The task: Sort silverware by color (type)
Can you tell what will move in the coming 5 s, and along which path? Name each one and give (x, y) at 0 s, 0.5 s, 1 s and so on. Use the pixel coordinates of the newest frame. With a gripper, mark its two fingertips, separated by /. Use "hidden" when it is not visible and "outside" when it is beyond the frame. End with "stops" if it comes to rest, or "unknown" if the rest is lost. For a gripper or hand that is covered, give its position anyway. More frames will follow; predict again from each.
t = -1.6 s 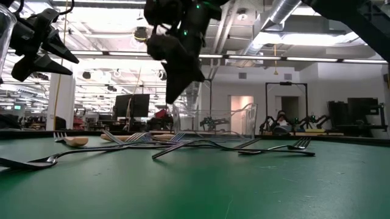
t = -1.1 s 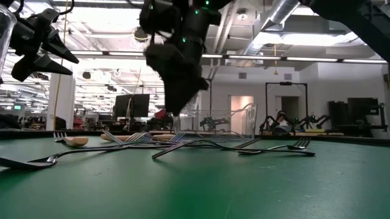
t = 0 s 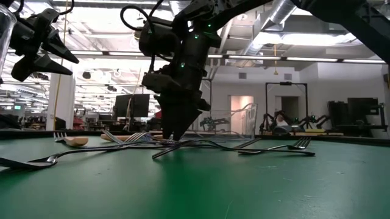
wooden-handled fork: (155, 138) (162, 139) (168, 139) (174, 139) stops
robot's right gripper: (164, 138)/(175, 140) (167, 139)/(177, 139) (174, 157)/(182, 156) (182, 150)/(182, 150) (179, 119)/(179, 119) (185, 117)/(188, 118) (187, 146)/(196, 145) (186, 156)/(191, 156) (191, 151)/(191, 151) (178, 123)/(178, 123) (174, 112)/(176, 112)

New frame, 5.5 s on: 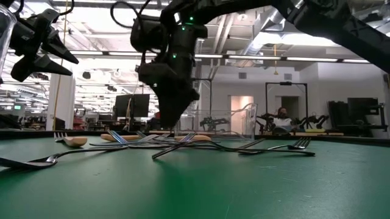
wooden-handled fork: (176, 139) (176, 139) (178, 139) (181, 139) (186, 139) (191, 139) (194, 139) stops
silver fork: (172, 142) (171, 142) (171, 141) (173, 128) (176, 96) (179, 63) (183, 53) (189, 75) (195, 97) (201, 112) (207, 118)
robot's right gripper: (162, 125)/(169, 127) (164, 145)/(171, 145) (168, 145)/(169, 145) (169, 122)/(170, 122) (171, 79)/(171, 79) (173, 35)/(173, 35) (186, 52)/(186, 52) (201, 64)/(201, 64) (197, 89)/(197, 89) (204, 111)/(204, 111) (207, 114)/(207, 114)

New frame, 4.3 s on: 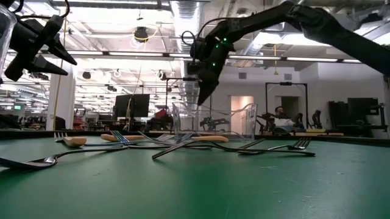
silver fork: (199, 110) (204, 116) (210, 122) (214, 126) (215, 129) (216, 132) stops
robot's right gripper: (196, 105)/(196, 105) (207, 111)/(207, 111) (210, 124)/(210, 124) (210, 129)/(210, 129) (213, 136)/(213, 136) (212, 136)/(213, 136) (213, 134)/(214, 134) (206, 110)/(208, 111) (213, 57)/(214, 60) (237, 15)/(238, 21) outside

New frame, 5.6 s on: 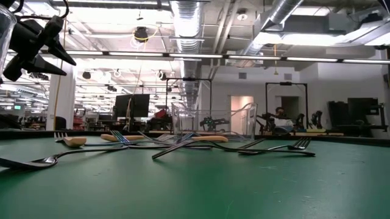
robot's right gripper: outside outside/(272, 5) (290, 7)/(281, 16) (303, 13)/(292, 23) (301, 58)/(289, 64) (302, 91)/(292, 97) (345, 93)/(338, 96) (313, 88)/(302, 91) (316, 132)/(291, 132) (302, 144)/(276, 144) (293, 159)/(281, 159)

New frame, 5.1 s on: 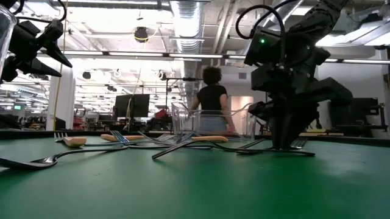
black metal fork: (276, 148) (277, 147) (279, 112) (282, 78) (289, 48) hidden hidden hidden hidden hidden hidden
robot's right gripper: (289, 160)/(281, 160) (286, 155)/(285, 155) (290, 127)/(290, 127) (279, 80)/(279, 80) (292, 36)/(292, 36) outside outside outside outside outside outside

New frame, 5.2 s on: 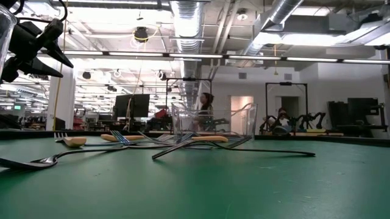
robot's right gripper: outside outside outside outside outside (306, 3)/(302, 15) (230, 30)/(228, 37) (195, 56)/(192, 64) (209, 118)/(202, 117) (203, 139)/(197, 135) (195, 138)/(191, 134)

